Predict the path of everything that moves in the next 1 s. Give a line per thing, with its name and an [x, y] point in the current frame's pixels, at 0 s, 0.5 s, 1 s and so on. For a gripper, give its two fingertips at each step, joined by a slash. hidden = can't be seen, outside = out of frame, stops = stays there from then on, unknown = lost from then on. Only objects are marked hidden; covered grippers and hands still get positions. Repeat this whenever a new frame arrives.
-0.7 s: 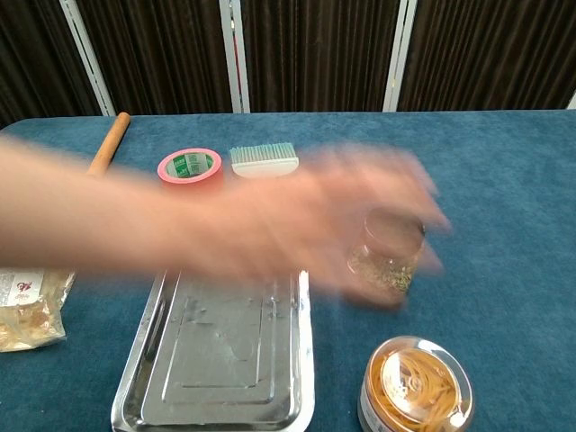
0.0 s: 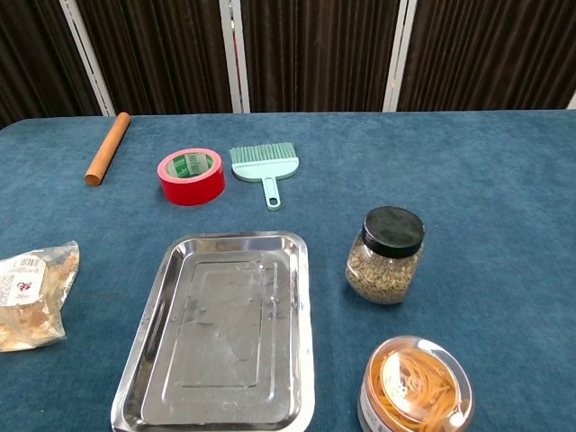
bread in clear plastic bag: [32, 298] [35, 300] [47, 227]
black robot gripper: outside [59, 252]/[34, 326] [59, 172]/[62, 243]

